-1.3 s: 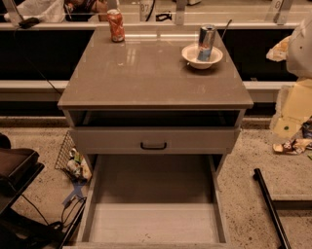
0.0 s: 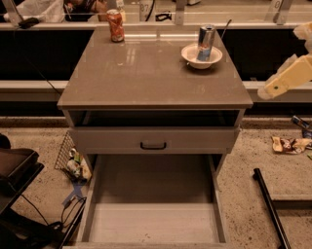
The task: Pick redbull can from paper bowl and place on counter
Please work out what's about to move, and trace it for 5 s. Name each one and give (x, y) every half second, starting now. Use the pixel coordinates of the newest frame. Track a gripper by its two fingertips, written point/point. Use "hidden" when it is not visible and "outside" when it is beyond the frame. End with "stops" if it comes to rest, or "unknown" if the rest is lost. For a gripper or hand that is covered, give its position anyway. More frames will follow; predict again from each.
robot gripper with yellow fingers: (261, 94)/(295, 31) (259, 72)/(290, 32) (258, 51)/(284, 32) (244, 49)/(268, 33) (220, 44)/(239, 31) (193, 37)/(209, 28) (177, 36)/(193, 27) (182, 34)/(198, 26) (188, 33)/(204, 25) (192, 36)/(204, 28) (197, 36)/(204, 30)

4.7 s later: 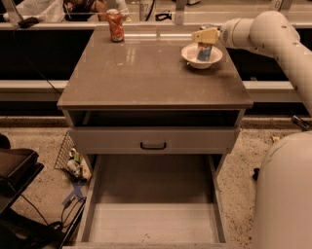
Red Bull can: (206, 43) (207, 43) (208, 43) (198, 32) (188, 22) (167, 31) (146, 40) (128, 51) (113, 58) (109, 59) (106, 59)
robot gripper with yellow fingers: (194, 37)/(205, 29) (198, 36)/(204, 30) (199, 36)/(203, 31) (188, 22)/(193, 18) (177, 9)/(182, 5) (156, 19)/(161, 14) (135, 29)/(139, 23) (116, 41)/(122, 35) (101, 48)/(106, 42) (96, 49)/(102, 42) (94, 49)/(99, 42)

